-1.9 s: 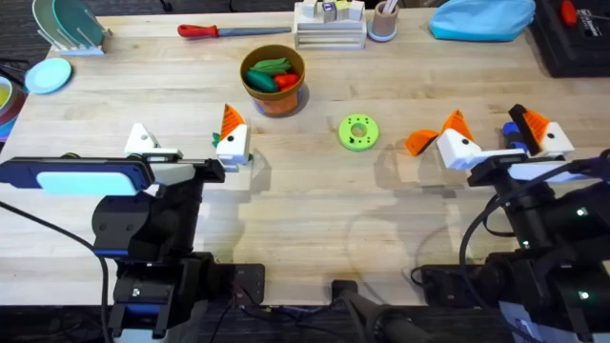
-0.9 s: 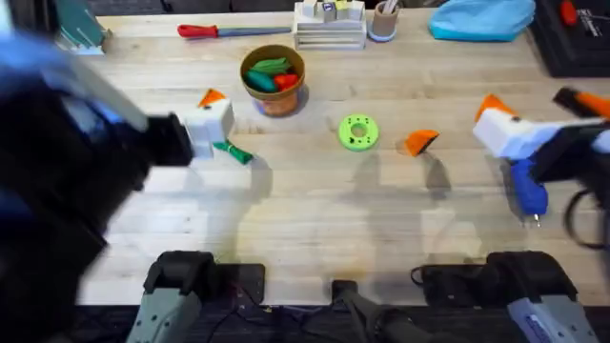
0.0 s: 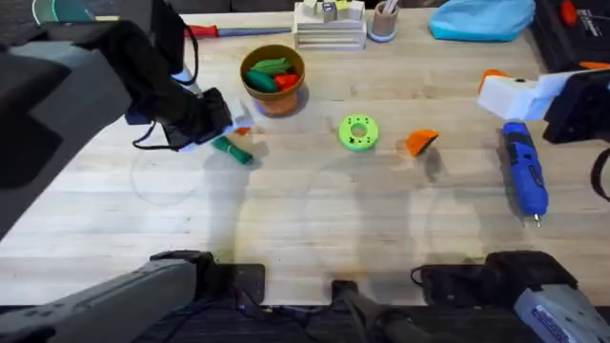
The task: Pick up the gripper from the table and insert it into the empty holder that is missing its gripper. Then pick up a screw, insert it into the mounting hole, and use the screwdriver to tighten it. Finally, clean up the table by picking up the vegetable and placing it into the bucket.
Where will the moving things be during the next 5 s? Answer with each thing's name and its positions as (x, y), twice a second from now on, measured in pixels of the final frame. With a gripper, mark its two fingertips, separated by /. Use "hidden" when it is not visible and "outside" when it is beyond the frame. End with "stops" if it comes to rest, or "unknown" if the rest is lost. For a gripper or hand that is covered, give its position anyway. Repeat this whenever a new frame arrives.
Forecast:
left gripper: (189, 88)/(249, 130) (166, 62)/(222, 103) (110, 19)/(251, 26) (103, 19)/(243, 22) (143, 68)/(264, 87) (199, 108)/(291, 136) (236, 127)/(308, 163) stops
right gripper: (487, 71)/(575, 64) (486, 71)/(575, 63) (477, 101)/(546, 94) (471, 185)/(522, 164) (471, 185)/(522, 164) (471, 185)/(522, 164) (471, 185)/(522, 164) (471, 185)/(522, 164) (471, 183)/(523, 162) (446, 143)/(496, 124) (420, 140)/(468, 118)

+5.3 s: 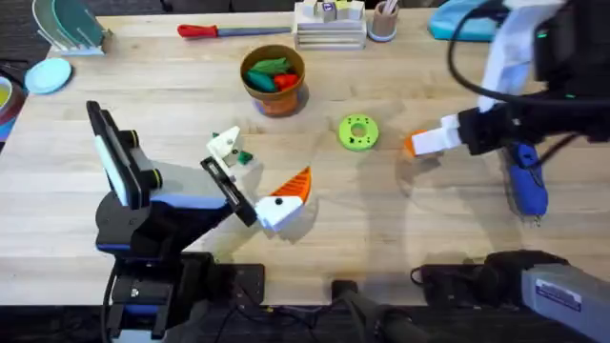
orange gripper finger: (420, 142) (420, 142) (403, 117) (385, 91) (283, 132) (270, 139) (258, 138) (249, 140) (248, 141) (251, 143) (254, 144)
left gripper: (238, 127)/(310, 166) (238, 127)/(310, 166) (238, 127)/(310, 166) (238, 127)/(310, 166) (242, 128)/(312, 171) (246, 129)/(315, 176) (240, 127)/(311, 171) (235, 125)/(307, 166) (236, 125)/(308, 167) (250, 128)/(312, 170) (278, 134)/(314, 173)
right gripper: (406, 145)/(452, 120) (412, 145)/(433, 131) (400, 114)/(415, 110) (388, 84)/(396, 88) (295, 118)/(301, 126) (284, 124)/(291, 132) (273, 123)/(279, 131) (256, 126)/(264, 135) (244, 127)/(259, 140) (244, 120)/(266, 141) (255, 107)/(279, 132)

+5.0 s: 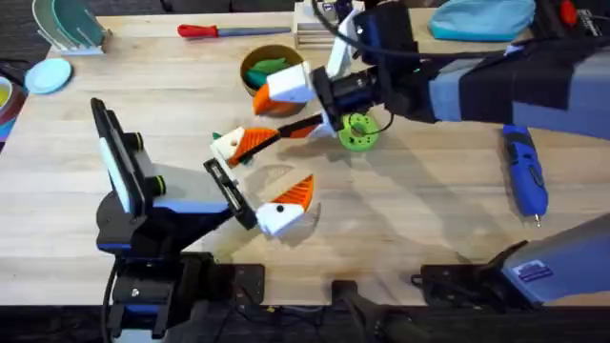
right gripper: (255, 107)/(279, 132) (279, 94)/(303, 116) (290, 94)/(311, 111) (280, 111)/(295, 123) (270, 128)/(280, 136) (267, 131)/(274, 138) (265, 131)/(272, 139) (262, 130)/(270, 139) (272, 116)/(288, 125) (303, 99)/(335, 104) (334, 142)/(359, 135)

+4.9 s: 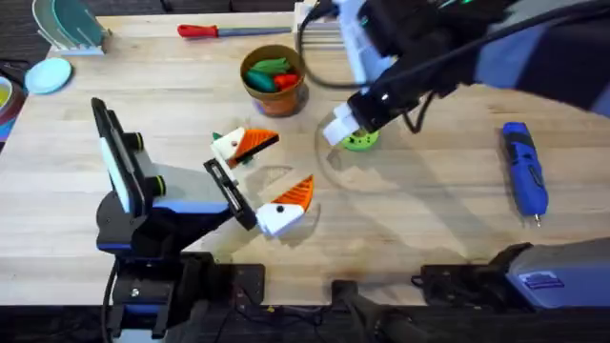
small black screw: (353, 139) hidden hidden hidden hidden (284, 99) (234, 142) (233, 143) (234, 144) hidden hidden
right gripper: (332, 141)/(358, 134) (343, 145)/(360, 136) (346, 143)/(358, 137) (350, 142)/(356, 137) (322, 100)/(328, 97) (281, 97)/(287, 95) (231, 139)/(238, 138) (230, 141)/(236, 139) (231, 143)/(237, 141) (231, 144)/(237, 141) (225, 144)/(255, 122)

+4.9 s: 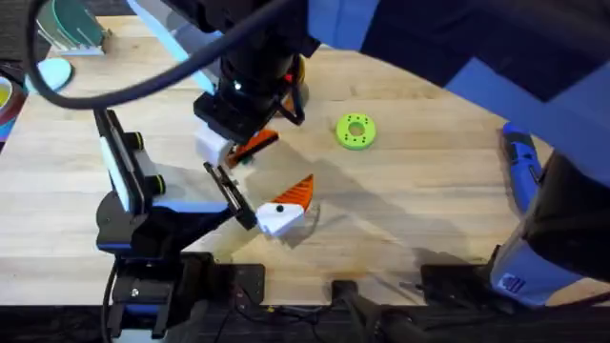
orange gripper finger: (254, 144) (254, 144) (254, 144) (254, 144) (258, 149) (264, 155) (270, 161) stops
small black screw: hidden (234, 143) (234, 143) (234, 143) (239, 149) (244, 156) (249, 163) stops
left gripper: (278, 135)/(314, 174) (279, 135)/(314, 174) (279, 135)/(314, 174) (279, 135)/(313, 175) (283, 140)/(308, 170) (287, 145)/(302, 163) (292, 150)/(297, 157) stops
right gripper: (219, 154)/(247, 134) (247, 102)/(286, 73) (337, 55)/(388, 26) (402, 131)/(448, 97) (434, 148)/(478, 117) (460, 142)/(505, 117) (487, 136)/(531, 116) (498, 140)/(541, 121) (488, 151)/(535, 131) (487, 155)/(527, 139) (496, 151)/(525, 140)

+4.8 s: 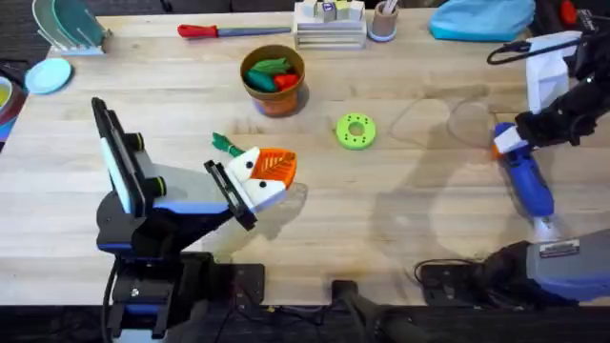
blue electric screwdriver: (524, 171) (523, 169) (531, 124) (471, 26) (332, 35) (235, 70) (218, 76) (214, 73) (210, 68) (207, 66) hidden
right gripper: (495, 153)/(523, 141) (499, 148)/(528, 138) (515, 101)/(547, 93) (466, 18)/(501, 16) (315, 0)/(352, 0) (195, 32)/(239, 0) (173, 42)/(218, 0) (169, 43)/(213, 0) (165, 42)/(207, 0) (206, 52)/(245, 14) (315, 77)/(346, 47)

